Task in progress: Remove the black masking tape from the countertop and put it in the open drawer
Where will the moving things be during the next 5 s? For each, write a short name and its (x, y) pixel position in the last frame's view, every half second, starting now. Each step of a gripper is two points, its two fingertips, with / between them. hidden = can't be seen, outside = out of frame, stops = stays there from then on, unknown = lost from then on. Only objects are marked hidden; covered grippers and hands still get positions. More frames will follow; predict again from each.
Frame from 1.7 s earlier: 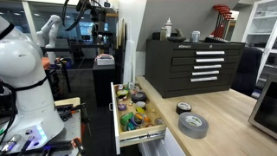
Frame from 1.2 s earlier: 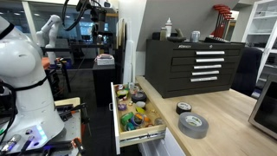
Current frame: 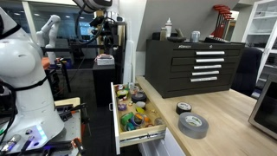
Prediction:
gripper: (114, 54)/(108, 54) (128, 64)/(120, 63) (129, 64)/(122, 64) (132, 64)/(124, 64) (142, 71)/(133, 71) (154, 81)/(144, 81) (162, 88)/(151, 87) (163, 87)/(153, 87) (165, 88)/(154, 87) (173, 91)/(162, 90) (180, 97)/(167, 96)

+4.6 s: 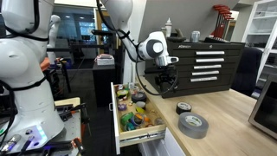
black masking tape roll: (184, 108) (184, 108) (184, 108) (184, 108) (184, 108) (184, 108) (185, 107) (191, 97) (180, 92) (162, 91) (151, 94)
gripper: (175, 92)/(163, 91) (181, 97)/(167, 96) (181, 101)/(168, 99) (183, 104)/(170, 103) (184, 108)/(170, 107) (181, 110)/(173, 109) (178, 109)/(177, 109) (186, 97)/(185, 97) (175, 93)/(173, 93) (156, 91)/(155, 91) (143, 93)/(142, 92)

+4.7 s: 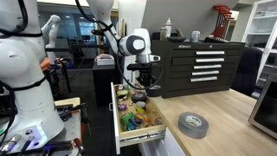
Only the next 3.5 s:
black masking tape roll: (154, 91) (148, 96) (143, 102) (143, 107) (144, 110) (143, 118) (143, 123) (143, 123)
gripper: (149, 92)/(148, 92) (141, 94)/(140, 94) (139, 101)/(138, 101) (139, 105)/(138, 104) (141, 107)/(140, 106) (142, 110)/(139, 108) (146, 110)/(138, 104) (152, 104)/(141, 97)

